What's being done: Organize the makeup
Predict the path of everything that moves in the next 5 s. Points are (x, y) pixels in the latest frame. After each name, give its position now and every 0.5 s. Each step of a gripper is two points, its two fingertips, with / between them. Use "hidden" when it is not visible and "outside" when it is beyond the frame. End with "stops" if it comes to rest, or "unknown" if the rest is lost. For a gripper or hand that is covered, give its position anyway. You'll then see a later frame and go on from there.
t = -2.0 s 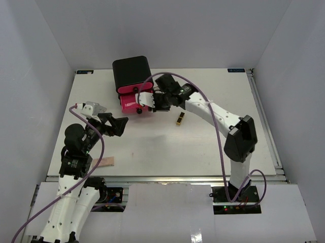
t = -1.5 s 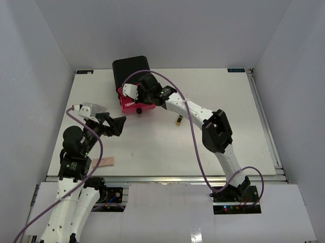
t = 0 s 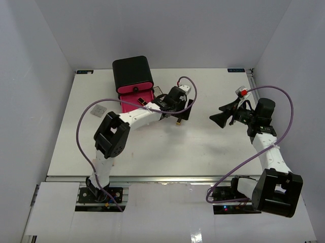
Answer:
black and gold lipstick: (180, 118) (180, 118) (161, 111) (140, 104) (127, 103) (135, 106) (135, 106) (135, 106) (135, 105) (136, 102) hidden
pink middle drawer: (138, 103) (138, 103) (138, 103) (138, 103) (138, 103) (138, 103) (138, 103) (138, 103) (138, 103) (137, 99) (137, 92)
robot's left gripper: (175, 111)/(188, 116) (176, 116)/(183, 119) (173, 121)/(177, 122) (128, 98)/(131, 96) (126, 100)/(129, 97) (128, 101)/(134, 92) (131, 103)/(131, 103) (157, 129)/(157, 129) (144, 123)/(144, 123) (142, 109)/(144, 115) (138, 100)/(141, 106)
robot's right gripper: (209, 116)/(218, 108) (210, 117)/(218, 108) (210, 117)/(218, 108) (210, 118)/(218, 109) (210, 117)/(218, 109) (210, 117)/(218, 108) (210, 119)/(214, 112) (208, 120)/(211, 113) stops

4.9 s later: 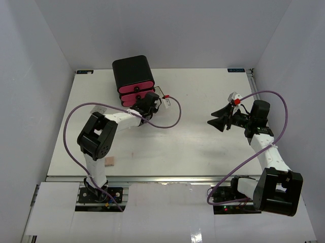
pink bottom drawer: (138, 98) (138, 98) (138, 98) (138, 98) (138, 98) (138, 98) (138, 98) (138, 101) (138, 110) stops
robot's left gripper: (140, 100)/(143, 107) (138, 100)/(142, 107) (134, 98)/(146, 101) (134, 110)/(143, 104) (136, 111)/(140, 105) (137, 109)/(140, 102) (137, 106)/(139, 100) (138, 107)/(139, 103) (137, 123)/(138, 119) (134, 121)/(140, 113) (124, 104)/(135, 104)
robot's right gripper: (207, 121)/(211, 114) (207, 121)/(211, 114) (207, 121)/(211, 114) (207, 121)/(211, 114) (207, 121)/(211, 114) (207, 121)/(211, 114) (207, 122)/(211, 115) (207, 122)/(211, 115) (207, 122)/(211, 115) (203, 124)/(209, 114) (173, 109)/(183, 102)

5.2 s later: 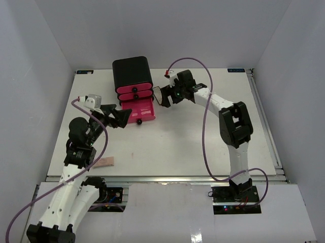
dark-rimmed rectangular palette: (160, 95) (160, 95) (159, 95) (162, 98) (173, 106) (176, 112) (157, 105) (138, 107) (139, 111) (137, 113) (137, 113)
robot's left gripper: (116, 104)/(131, 108) (112, 110)/(127, 115) (111, 110)/(127, 115) (111, 111)/(127, 116) (111, 111)/(127, 116) (111, 111)/(127, 116) (111, 111)/(127, 116) (111, 111)/(127, 116) (111, 111)/(127, 115) (112, 115)/(128, 116) (115, 144)/(125, 130)
robot's right gripper: (163, 105)/(173, 99) (159, 101)/(171, 97) (156, 102)/(168, 98) (160, 102)/(169, 99) (175, 115)/(183, 111) (182, 118)/(189, 112) (163, 112)/(167, 103) (145, 112)/(147, 102) (146, 115)/(147, 105) (159, 112)/(162, 95) (182, 132)/(185, 117)

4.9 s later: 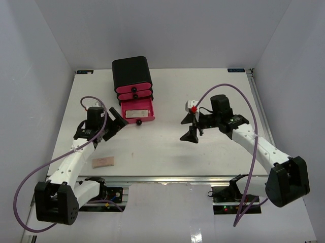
peach rectangular palette: (103, 162) (103, 162) (103, 162) (103, 162) (103, 160) (104, 159) (106, 153) (116, 134) (131, 108) (137, 113) (137, 113)
robot's left gripper: (116, 132)/(128, 123) (109, 167)/(113, 150) (102, 167)/(103, 151) (101, 166)/(103, 151) (102, 166)/(104, 153) (103, 166)/(106, 153) (105, 159)/(107, 150) (116, 126)/(118, 117) (132, 113)/(133, 104) (136, 117)/(138, 103) (118, 110)/(123, 98)
robot's right gripper: (179, 138)/(180, 123) (182, 128)/(186, 113) (183, 127)/(188, 112) (184, 126)/(189, 112) (184, 126)/(189, 112) (185, 126)/(190, 112) (185, 125)/(190, 111) (186, 125)/(191, 111) (187, 124)/(193, 110) stops

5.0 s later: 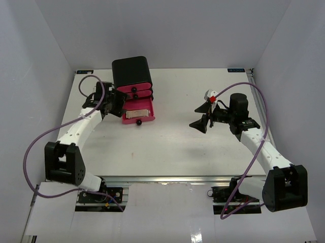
gray square palette: hidden (99, 110) (99, 110) (99, 110) (99, 111) (106, 114) (126, 109) (134, 107) (134, 108) (134, 109) (135, 111)
robot's left gripper: (126, 109)/(130, 97) (98, 123)/(104, 110) (95, 116)/(101, 103) (94, 115)/(101, 104) (95, 116)/(101, 107) (101, 119)/(107, 109) (127, 111)/(136, 107) (129, 105)/(141, 104) (130, 107)/(142, 106) (130, 108)/(142, 107) (128, 110)/(143, 109)

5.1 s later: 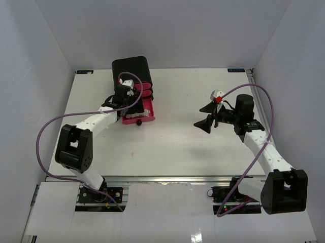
pink bottom drawer: (138, 110) (138, 110) (138, 110) (138, 109) (137, 108) (137, 103) (136, 99) stops
peach rectangular palette: (137, 113) (137, 113) (137, 113) (137, 113) (137, 110) (137, 105) hidden hidden hidden hidden hidden
robot's left gripper: (128, 109)/(143, 108) (123, 103)/(139, 102) (112, 115)/(129, 117) (97, 118)/(115, 117) (95, 118)/(113, 117) (94, 118)/(113, 117) (94, 118)/(113, 117) (94, 118)/(113, 117) (98, 117)/(116, 118) (125, 121)/(139, 126) (127, 121)/(140, 127)
robot's right gripper: (194, 124)/(199, 110) (192, 129)/(196, 115) (167, 146)/(163, 137) (139, 132)/(139, 130) (138, 129)/(138, 127) (136, 121)/(135, 113) (136, 114)/(135, 101) (135, 114)/(134, 99) (142, 124)/(142, 108) (209, 110)/(223, 101) (223, 121)/(239, 120)

